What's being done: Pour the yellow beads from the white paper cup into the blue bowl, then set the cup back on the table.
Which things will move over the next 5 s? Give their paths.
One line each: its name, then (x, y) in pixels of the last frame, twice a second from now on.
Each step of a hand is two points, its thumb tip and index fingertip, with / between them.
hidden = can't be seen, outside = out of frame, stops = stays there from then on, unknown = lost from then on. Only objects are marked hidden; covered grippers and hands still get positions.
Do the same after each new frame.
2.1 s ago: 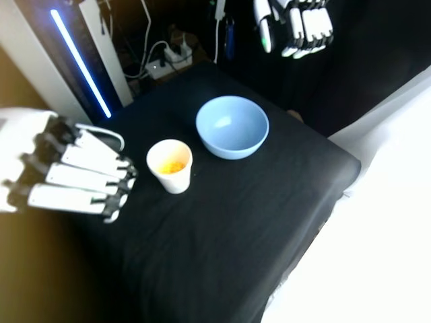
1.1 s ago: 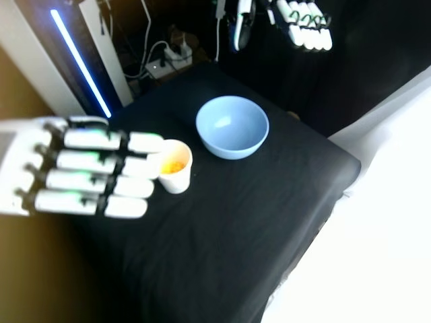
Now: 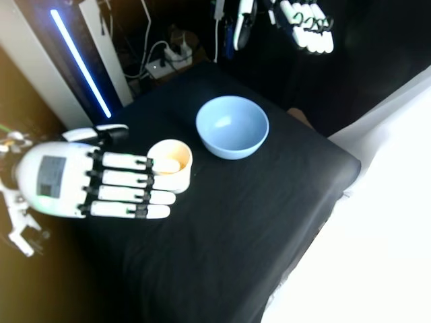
left robot hand: (128, 131)/(180, 166) (131, 137)/(181, 178) (131, 138)/(182, 183) (129, 142)/(182, 194) (143, 147)/(197, 186) (146, 145)/(203, 186) (153, 147)/(207, 186) (156, 148)/(209, 186) (158, 148)/(209, 183) (160, 154)/(203, 183) (162, 152)/(204, 180)
right robot hand: (236, 49)/(302, 47) (236, 51)/(302, 49) (236, 56)/(298, 55) (235, 59)/(296, 59) (236, 63)/(296, 65) (235, 65)/(294, 67) (234, 66)/(292, 69) (232, 67)/(292, 71) stops

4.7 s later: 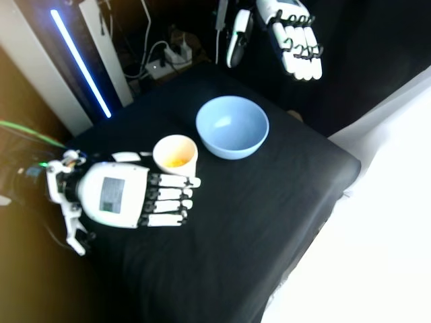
white paper cup: (176, 161) (177, 162) (177, 162) (178, 163) (177, 163) (177, 163) (176, 163) (176, 164) (180, 167) (192, 164) (201, 159)
yellow beads: (176, 163) (177, 163) (178, 163) (178, 164) hidden hidden (175, 165) (174, 168) (175, 173) (185, 166) hidden
left robot hand: (161, 157)/(200, 182) (163, 149)/(207, 178) (166, 141)/(215, 174) (168, 133)/(222, 170) (169, 138)/(219, 169) (169, 143)/(215, 168) (169, 143)/(210, 168) (169, 145)/(210, 170) (171, 147)/(215, 172) (182, 146)/(227, 168) (192, 141)/(237, 163)

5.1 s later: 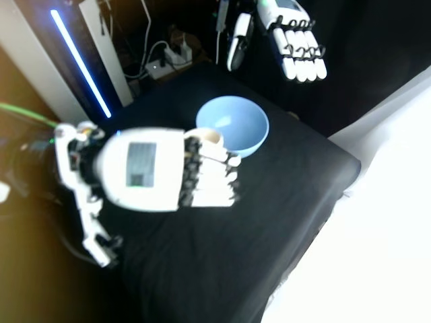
white paper cup: (203, 157) (211, 147) (217, 139) (219, 133) (219, 131) (219, 135) (225, 131) (228, 127) (227, 135) (228, 139) (229, 138)
left robot hand: (193, 140)/(238, 161) (203, 129)/(248, 147) (210, 118)/(253, 132) (213, 110)/(256, 120) (213, 110)/(256, 115) (212, 115)/(255, 118) (214, 113)/(259, 113) (209, 116)/(260, 106) (209, 122)/(260, 113) (209, 125)/(260, 119) (210, 126)/(262, 119)
right robot hand: (230, 70)/(291, 79) (231, 71)/(291, 80) (231, 73)/(290, 81) (231, 75)/(290, 81) (232, 76)/(292, 81) (232, 76)/(294, 84) (242, 76)/(297, 82) (241, 77)/(294, 84) (240, 75)/(296, 84) stops

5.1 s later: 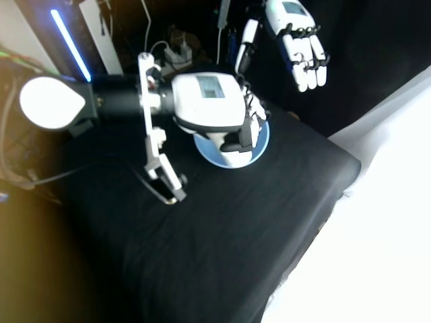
white paper cup: (230, 139) (236, 131) (238, 132) (237, 138) (227, 150) (216, 164) (197, 182) (166, 197) (164, 199) (162, 207) hidden
left robot hand: (210, 126)/(262, 118) (213, 127)/(270, 106) (216, 130)/(273, 104) (214, 135)/(272, 109) (206, 141)/(265, 127) (197, 147)/(257, 147) (180, 159)/(240, 169) (149, 170)/(204, 188) (149, 170)/(200, 190) (148, 181)/(200, 202) (148, 181)/(210, 206)
right robot hand: (238, 74)/(299, 84) (235, 73)/(298, 86) (236, 74)/(299, 88) (234, 75)/(296, 89) (234, 75)/(296, 90) (234, 75)/(297, 91) (234, 76)/(296, 92) (232, 76)/(294, 91) (230, 76)/(292, 93) (228, 77)/(290, 94) (228, 77)/(288, 94)

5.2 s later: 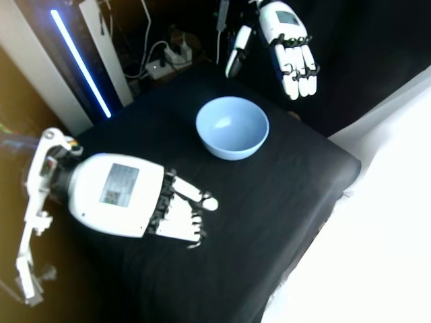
left robot hand: (147, 178)/(217, 206) (144, 174)/(215, 204) (140, 169)/(214, 202) (138, 168)/(211, 204) (141, 177)/(207, 220) (146, 179)/(208, 229) (155, 171)/(218, 226) (159, 168)/(223, 226) (161, 173)/(218, 224) (162, 180)/(206, 220) (162, 178)/(192, 211)

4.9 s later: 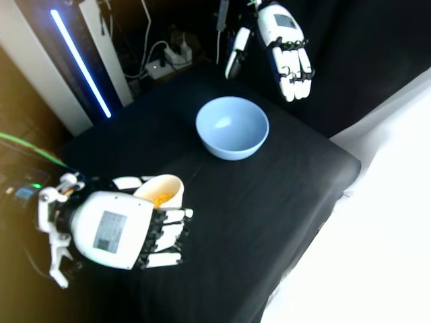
white paper cup: (160, 202) (164, 193) (171, 182) (188, 164) (206, 153) (217, 148) (228, 143) (237, 138) (236, 132) (235, 127) (236, 125)
yellow beads: (161, 203) (165, 194) (168, 186) hidden hidden hidden hidden hidden hidden hidden hidden
left robot hand: (162, 180)/(191, 213) (165, 173)/(195, 204) (169, 165)/(201, 193) (179, 149)/(218, 172) (197, 135)/(238, 152) (204, 135)/(250, 139) (212, 136)/(263, 127) (218, 135)/(273, 116) (218, 130)/(272, 113) (219, 126)/(272, 109) (219, 124)/(272, 106)
right robot hand: (228, 78)/(286, 96) (226, 79)/(284, 97) (226, 80)/(283, 98) (227, 81)/(283, 98) (227, 82)/(283, 101) (227, 82)/(281, 106) (226, 83)/(280, 111) (225, 83)/(280, 115) stops

